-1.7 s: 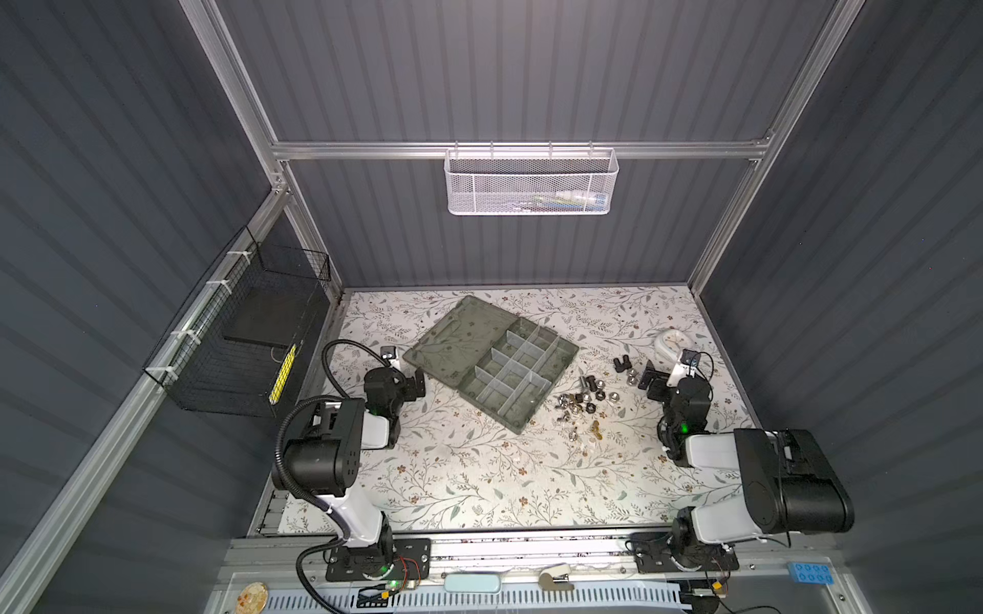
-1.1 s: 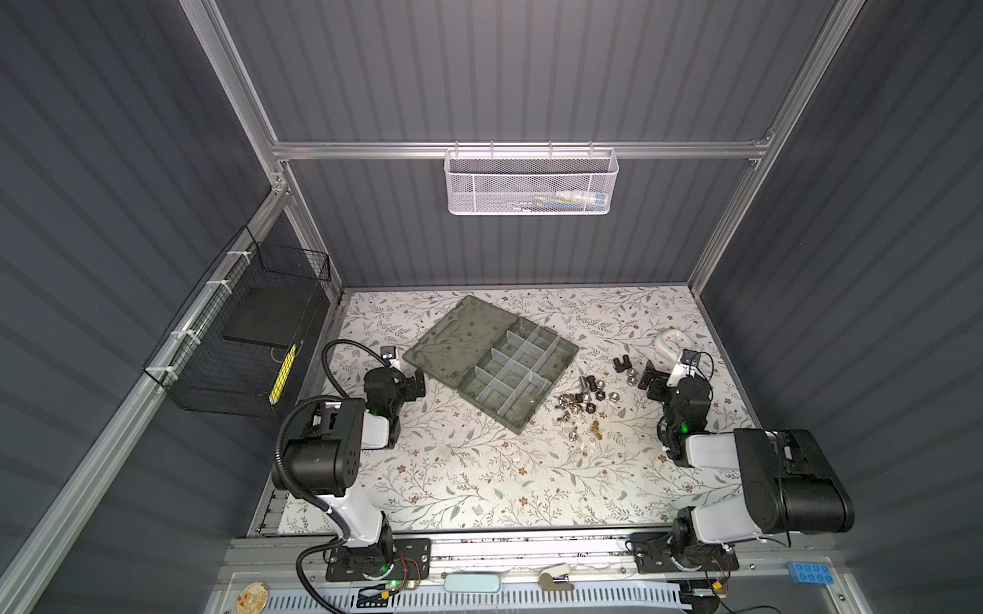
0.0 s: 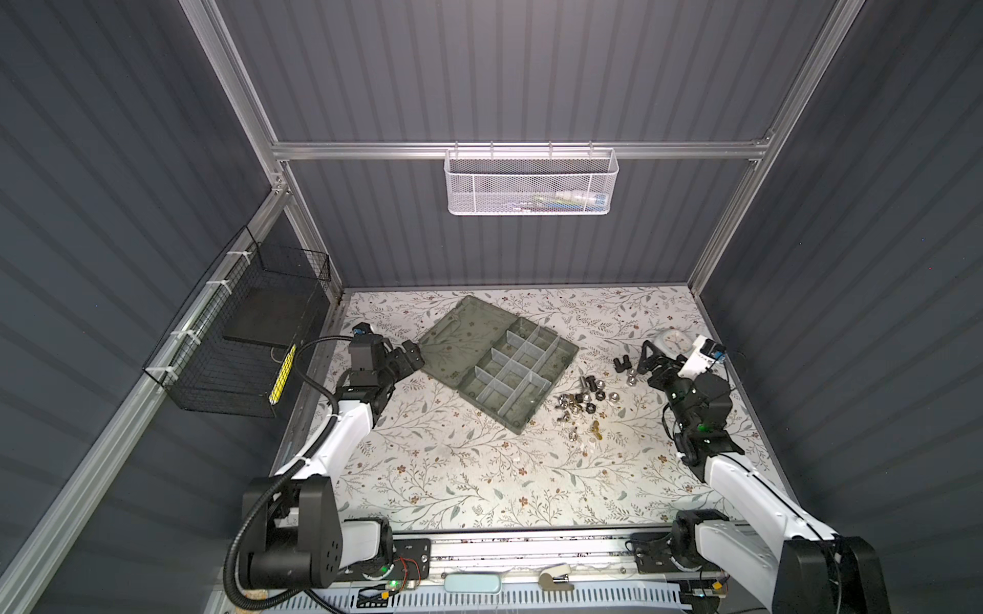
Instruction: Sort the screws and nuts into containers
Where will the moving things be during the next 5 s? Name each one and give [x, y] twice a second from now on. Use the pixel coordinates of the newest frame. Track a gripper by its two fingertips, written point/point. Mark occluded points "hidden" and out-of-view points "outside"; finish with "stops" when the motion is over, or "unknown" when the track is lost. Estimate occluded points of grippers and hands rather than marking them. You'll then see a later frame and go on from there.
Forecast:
robot's left gripper: [384, 365]/[416, 348] [413, 392]/[438, 371] [442, 397]/[470, 381] [443, 400]/[471, 384] [464, 391]/[496, 382] [523, 373]/[558, 382] [562, 361]/[591, 383] [578, 361]/[600, 388] [578, 364]/[598, 389] [578, 356]/[598, 379] [578, 357]/[599, 379]
robot's right gripper: [646, 342]/[677, 355] [562, 368]/[592, 376] [542, 363]/[570, 372] [525, 343]/[552, 351] [564, 342]/[599, 347] [624, 372]/[659, 387] [627, 355]/[649, 366] [623, 356]/[640, 363] [622, 361]/[637, 367] stops

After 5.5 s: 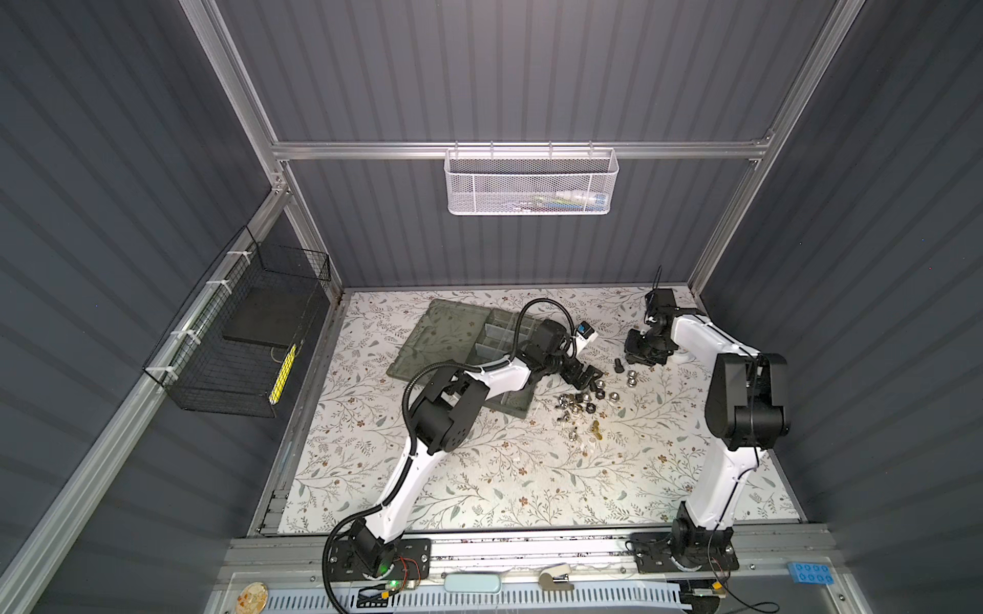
black bolt: [630, 356] [599, 342] [568, 328] [551, 325] [543, 330] [538, 337] [538, 342] hidden hidden hidden hidden
robot's left gripper: [581, 352]/[602, 374] [575, 324]/[601, 347] [512, 323]/[545, 340] [490, 356]/[525, 368] [500, 348]/[535, 356] [504, 347]/[538, 356] [520, 354]/[553, 367] [541, 352]/[573, 364] [544, 359]/[576, 373] stops
robot's right gripper: [627, 358]/[635, 361] [616, 346]/[624, 348] [579, 326]/[587, 328] [543, 330]/[550, 332] [534, 331]/[543, 334] [532, 328]/[552, 334] [588, 346]/[619, 358] [607, 361]/[633, 370] [607, 364]/[625, 370] stops

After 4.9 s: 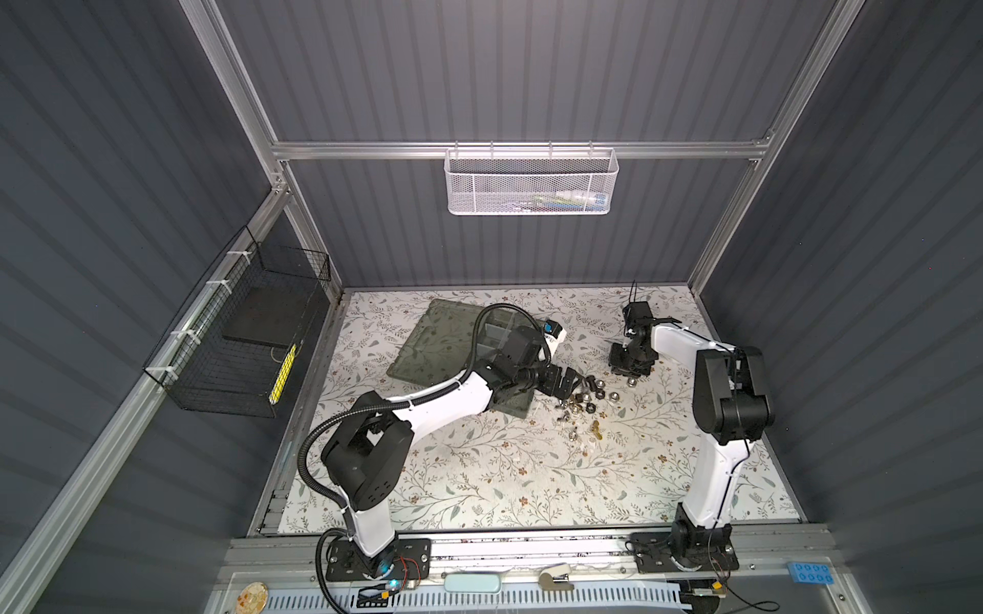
black bolt: [617, 365] [607, 358] [579, 335] [555, 332] [539, 331] [536, 335] [539, 345] hidden hidden hidden hidden
robot's left gripper: [549, 364]/[581, 379] [547, 363]/[579, 378] [528, 350]/[562, 360] [501, 365]/[535, 369] [498, 377]/[531, 377] [502, 371]/[535, 369] [516, 379]/[548, 379] [548, 394]/[583, 397] [563, 374]/[598, 377] [555, 374]/[589, 375] [554, 371]/[588, 371]
robot's right gripper: [612, 371]/[621, 374] [602, 359]/[611, 362] [576, 336]/[584, 338] [546, 326]/[553, 328] [531, 335]/[539, 337] [530, 330]/[550, 336] [555, 355]/[590, 362] [577, 374]/[605, 382] [583, 372]/[601, 377] stops

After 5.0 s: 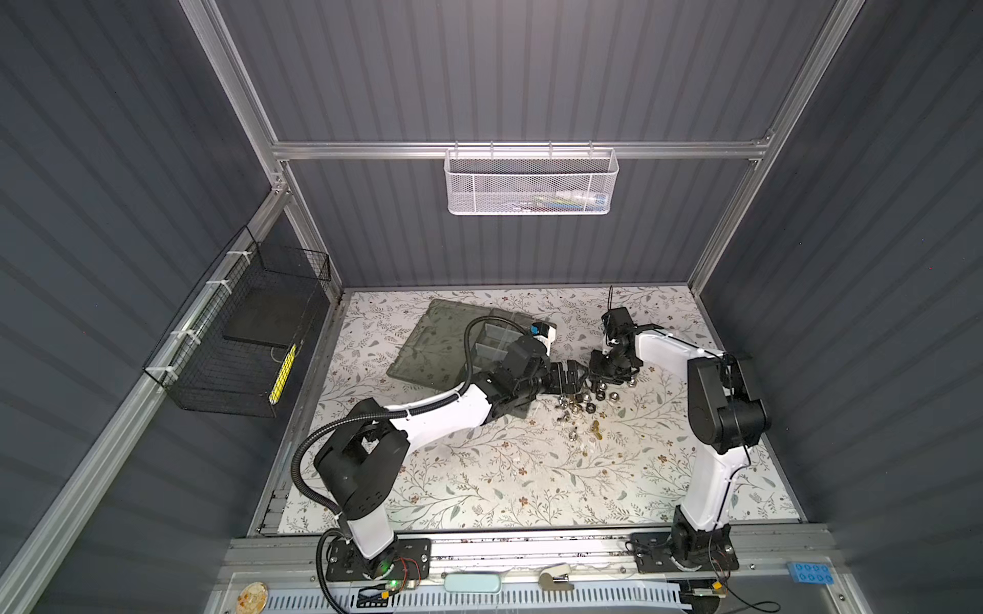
black bolt: [591, 382] [591, 382] [591, 382] [588, 378] [572, 354] [554, 329] [543, 335] [536, 341] [534, 345] stops
robot's left gripper: [554, 371]/[588, 372] [550, 378]/[583, 379] [541, 381]/[574, 381] [528, 380]/[556, 375] [525, 377]/[550, 369] [512, 357]/[532, 343] [510, 353]/[530, 337] [504, 372]/[525, 356] [499, 375]/[523, 362] [504, 376]/[532, 369] [520, 383]/[552, 382]
robot's right gripper: [589, 377]/[601, 380] [586, 380]/[598, 382] [588, 383]/[597, 384] [585, 375]/[593, 378] [570, 352]/[578, 356] [551, 321]/[558, 324] [541, 329]/[548, 332] [530, 339]/[538, 342] [526, 330]/[541, 336] [538, 320]/[570, 329] [578, 358]/[612, 370]

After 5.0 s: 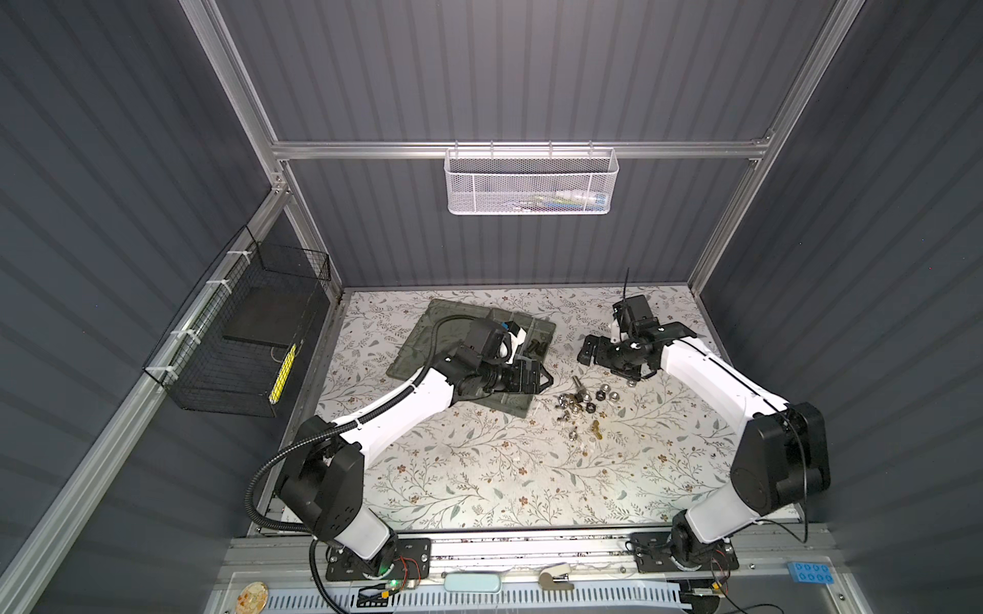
silver bolt: [578, 384] [578, 384] [578, 384] [578, 384] [578, 384] [578, 384] [578, 386] [577, 385] [568, 378] [544, 372] [524, 378]
robot's left gripper: [520, 383]/[552, 382] [536, 396]/[568, 396] [534, 398]/[566, 397] [532, 395]/[565, 394] [534, 393]/[566, 391] [532, 396]/[564, 393] [529, 399]/[561, 396] [527, 395]/[559, 391] [523, 393]/[555, 390] [497, 392]/[528, 386] [487, 397]/[518, 389]
robot's right gripper: [578, 358]/[612, 370] [585, 378]/[609, 385] [574, 387]/[593, 392] [573, 383]/[587, 386] [572, 385]/[586, 388] [576, 386]/[583, 387] [579, 389]/[584, 389] [579, 385]/[584, 386] [567, 373]/[571, 375] [541, 367]/[544, 369] [518, 376]/[522, 378]

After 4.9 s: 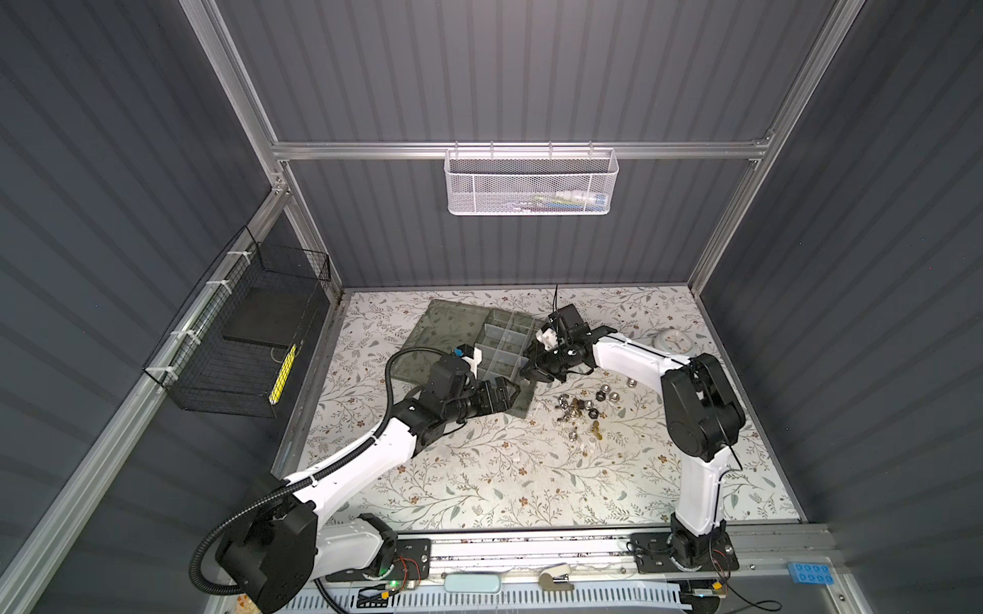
robot's left gripper: [488, 396]/[518, 389] [486, 399]/[516, 391] [484, 398]/[515, 391] [484, 400]/[515, 392] [517, 400]/[550, 397] [558, 396]/[592, 396] [580, 380]/[613, 380] [581, 386]/[614, 387] [580, 384]/[612, 385] [576, 385]/[608, 385] [572, 387]/[604, 388]
robot's right gripper: [521, 374]/[525, 376] [516, 380]/[521, 383] [512, 375]/[522, 381] [518, 359]/[537, 368] [564, 359]/[594, 374] [622, 378]/[653, 398] [627, 386]/[647, 400] [625, 383]/[643, 393] [623, 383]/[633, 387] stops

